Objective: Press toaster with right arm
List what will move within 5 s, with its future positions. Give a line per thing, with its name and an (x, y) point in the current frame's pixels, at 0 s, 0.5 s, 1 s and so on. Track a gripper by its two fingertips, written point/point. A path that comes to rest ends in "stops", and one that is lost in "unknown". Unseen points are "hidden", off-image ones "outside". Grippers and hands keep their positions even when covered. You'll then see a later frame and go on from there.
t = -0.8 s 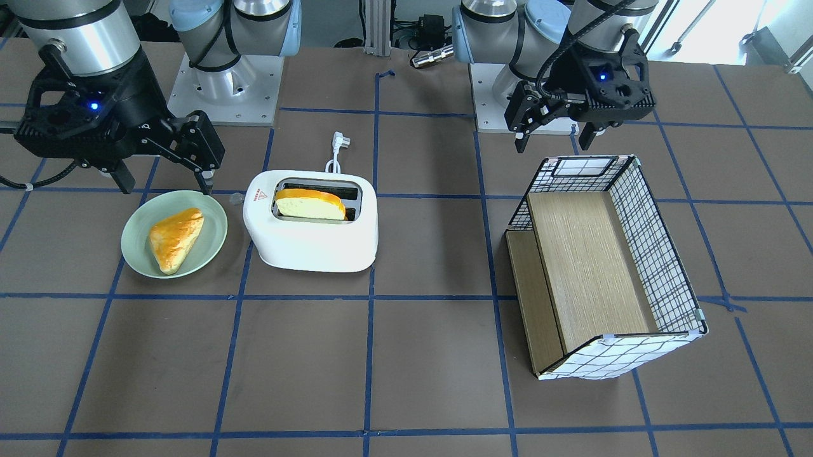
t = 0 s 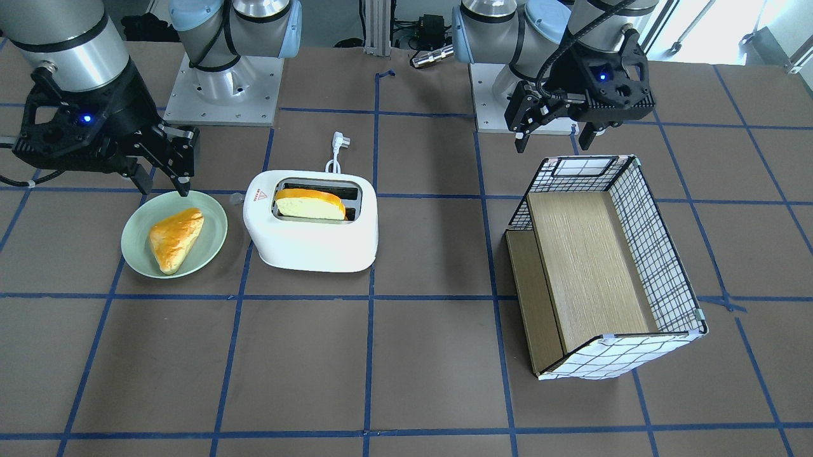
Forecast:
robot's right gripper: (197, 193)/(147, 192) (173, 189)/(173, 189) (218, 196)/(218, 196) (233, 202)/(233, 202) (235, 203)/(235, 203) (235, 204)/(235, 204) (236, 206)/(236, 206) (238, 210)/(237, 210) (240, 215)/(240, 215) (243, 221)/(243, 221) (241, 222)/(241, 222)

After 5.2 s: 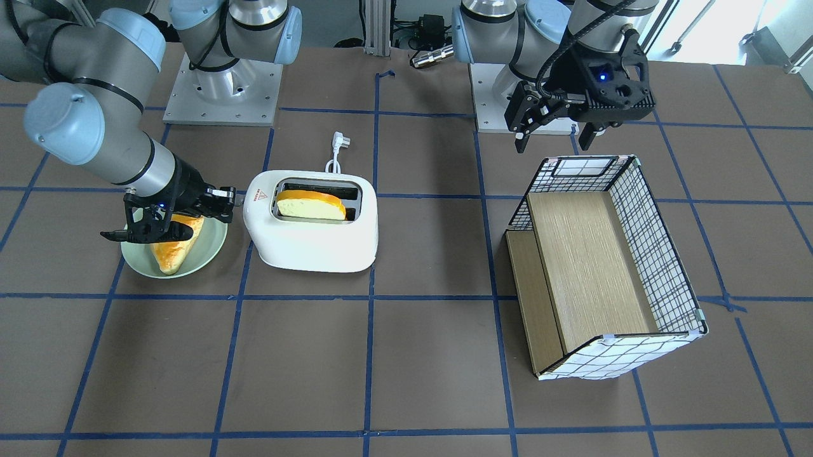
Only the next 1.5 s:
robot's right gripper: (235, 221)/(235, 222) (199, 201)/(199, 201) (157, 171)/(155, 171) (185, 184)/(154, 179)

